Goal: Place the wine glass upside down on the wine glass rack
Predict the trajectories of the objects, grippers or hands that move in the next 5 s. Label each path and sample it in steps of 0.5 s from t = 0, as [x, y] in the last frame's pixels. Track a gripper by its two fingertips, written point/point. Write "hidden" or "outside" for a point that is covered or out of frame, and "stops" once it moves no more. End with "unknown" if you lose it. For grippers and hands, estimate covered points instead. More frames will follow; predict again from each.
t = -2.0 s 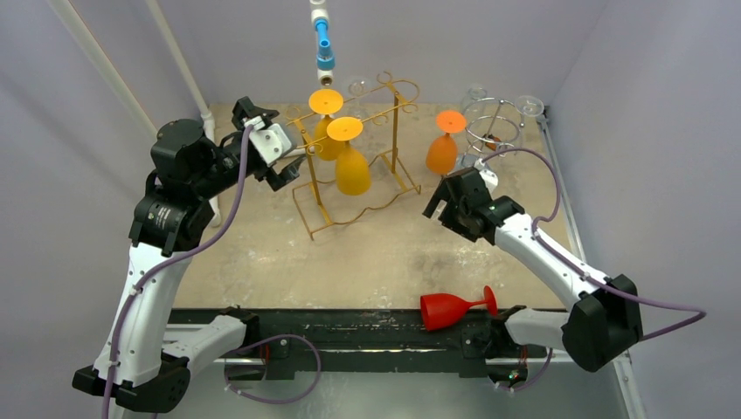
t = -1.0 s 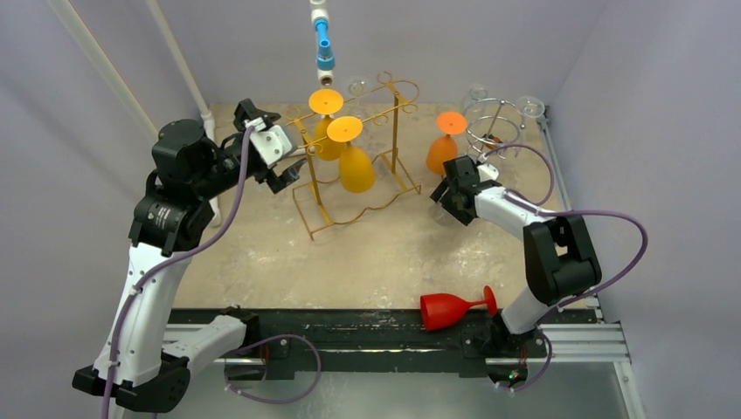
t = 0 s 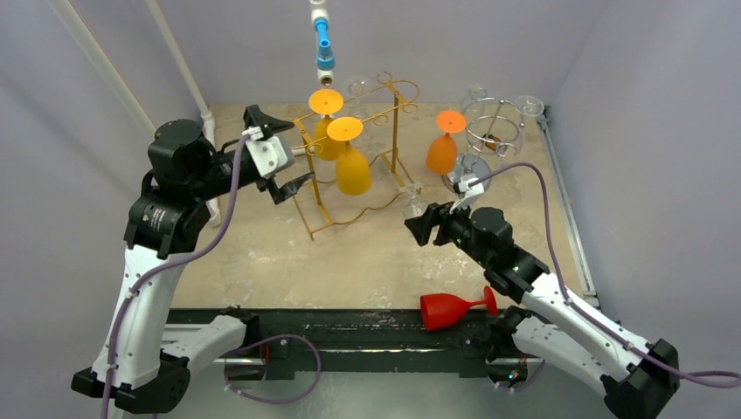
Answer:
clear wine glass: [416, 208] [403, 211] [379, 201] [354, 191] [345, 189] [341, 190] [337, 191] [340, 190] [389, 179] [454, 173] [498, 170]
robot's left gripper: [293, 124]/[315, 172] [321, 151]/[327, 199] [333, 165]/[336, 195] [328, 166]/[328, 169] [323, 168]/[323, 171] [325, 170]/[326, 174] [323, 177]/[323, 180] [322, 177]/[322, 180] [319, 150]/[326, 201] [319, 152]/[330, 202] [322, 156]/[335, 203]
robot's right gripper: [407, 220]/[430, 212] [388, 227]/[405, 207] [355, 214]/[369, 190] [333, 206]/[348, 184] [326, 209]/[340, 188] [313, 216]/[326, 189] [324, 220]/[334, 194] [324, 225]/[333, 204] [358, 214]/[371, 195] [442, 185]/[466, 178] [481, 181]/[507, 181]

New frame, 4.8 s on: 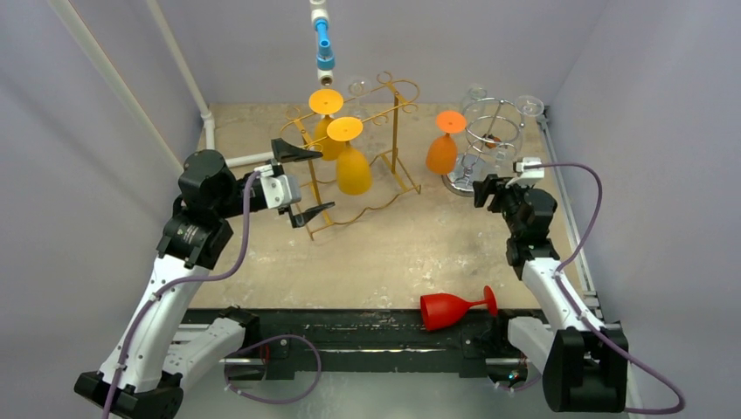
robot's left gripper: [322, 154]/[335, 202] [322, 164]/[334, 211] [321, 166]/[333, 212] [321, 166]/[333, 212] [321, 165]/[333, 211] [322, 164]/[334, 210] [321, 163]/[334, 209] [320, 163]/[334, 209] [316, 160]/[331, 206] [311, 153]/[329, 199] [305, 151]/[325, 196]
robot's right gripper: [477, 181]/[502, 181] [481, 186]/[506, 181] [487, 182]/[512, 177] [490, 178]/[515, 173] [490, 174]/[514, 169] [487, 171]/[511, 165] [484, 168]/[515, 160] [483, 163]/[516, 153] [451, 192]/[482, 182] [433, 207]/[454, 209] [387, 263]/[421, 255]

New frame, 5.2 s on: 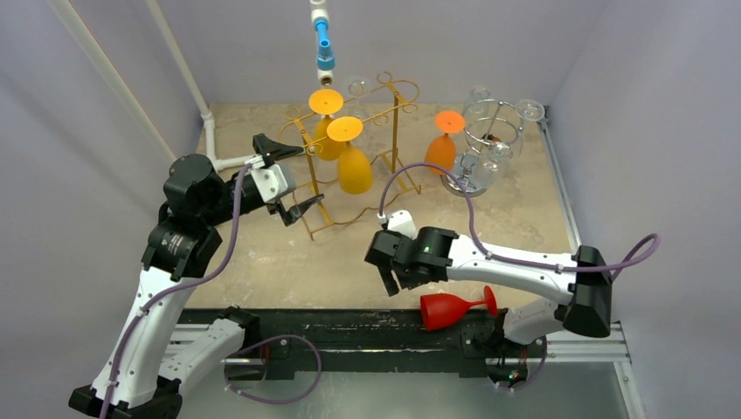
red wine glass: [454, 309] [454, 309] [448, 302] [401, 265] [388, 213] [363, 198] [338, 201] [319, 210] [311, 213] [316, 206] [374, 171]
robot's left gripper: [303, 149]/[324, 194] [301, 150]/[323, 194] [300, 147]/[322, 192] [299, 146]/[321, 192] [297, 157]/[320, 201] [312, 166]/[329, 201] [315, 160]/[317, 163] [287, 154]/[288, 157] [289, 151]/[290, 153] [291, 152]/[292, 154] [289, 121]/[307, 168]
robot's right gripper: [396, 282]/[428, 269] [418, 311]/[446, 296] [448, 302]/[450, 301] [416, 258]/[417, 258] [425, 213]/[426, 212] [396, 193]/[397, 193] [371, 205]/[380, 197] [369, 250]/[395, 212] [322, 232]/[345, 196] [304, 246]/[317, 208] [338, 216]/[353, 189]

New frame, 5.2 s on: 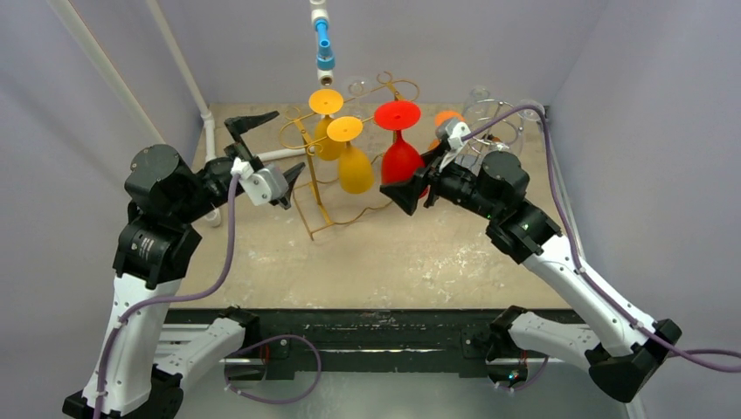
red wine glass: [402, 154] [408, 153] [392, 143] [392, 143] [392, 143] [391, 149] [389, 154] [392, 152] [394, 149] [390, 152] [388, 148]
robot's left gripper: [277, 113]/[304, 162] [264, 125]/[299, 165] [263, 133]/[298, 171] [265, 134]/[299, 172] [266, 134]/[300, 173] [267, 134]/[301, 174] [268, 135]/[301, 174] [268, 135]/[301, 174] [269, 137]/[302, 176] [273, 142]/[305, 179] [276, 142]/[307, 178]
robot's right gripper: [381, 186]/[401, 164] [391, 179]/[413, 162] [379, 169]/[399, 153] [378, 168]/[398, 152] [379, 169]/[399, 154] [382, 178]/[401, 161] [378, 182]/[396, 165] [374, 180]/[392, 164] [380, 173]/[398, 156] [377, 178]/[394, 161] [373, 174]/[392, 157]

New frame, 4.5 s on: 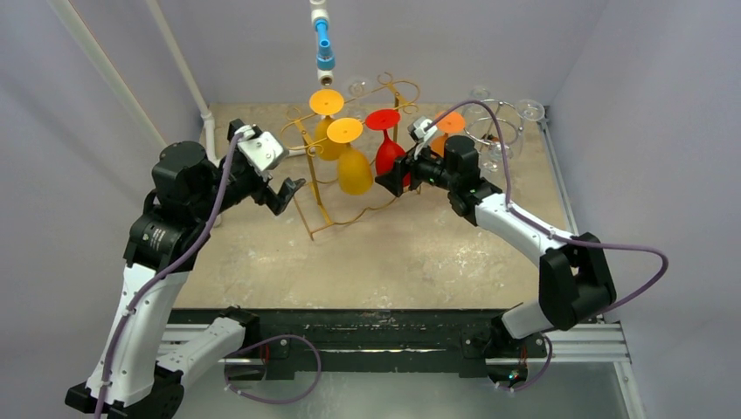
robot's left gripper: [273, 142]/[305, 179] [276, 142]/[307, 178] [278, 140]/[309, 175] [268, 140]/[302, 171] [262, 137]/[298, 168] [249, 147]/[288, 170] [222, 180]/[260, 192] [229, 199]/[264, 208] [229, 192]/[265, 201] [228, 186]/[264, 195] [228, 183]/[263, 191]
robot's right gripper: [377, 178]/[394, 162] [373, 174]/[392, 157] [374, 174]/[396, 157] [387, 178]/[411, 160] [386, 182]/[411, 167] [415, 184]/[446, 171] [471, 185]/[506, 194] [480, 196]/[505, 207] [468, 213]/[475, 217] [475, 213]/[475, 214] [475, 199]/[475, 200]

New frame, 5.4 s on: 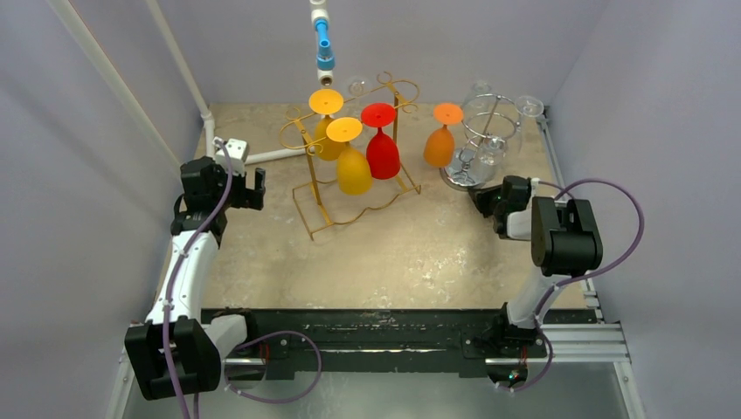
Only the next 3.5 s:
clear wine glass: [487, 159] [482, 148] [478, 141] [481, 143] stops
chrome round glass rack: [479, 142] [477, 131] stops
orange wine glass: [442, 137] [441, 122] [441, 115] stops
robot's left gripper: [228, 181]/[263, 189] [229, 181]/[264, 188] [231, 178]/[266, 185] [241, 182]/[274, 189] [253, 196]/[283, 202] [255, 202]/[285, 207] [256, 194]/[287, 200] [257, 193]/[288, 198]
robot's right gripper: [471, 191]/[471, 191] [469, 179]/[470, 180] [470, 171]/[472, 174] [483, 164]/[505, 181] [490, 187]/[521, 196] [488, 188]/[520, 194] [474, 173]/[506, 177] [473, 176]/[506, 180]

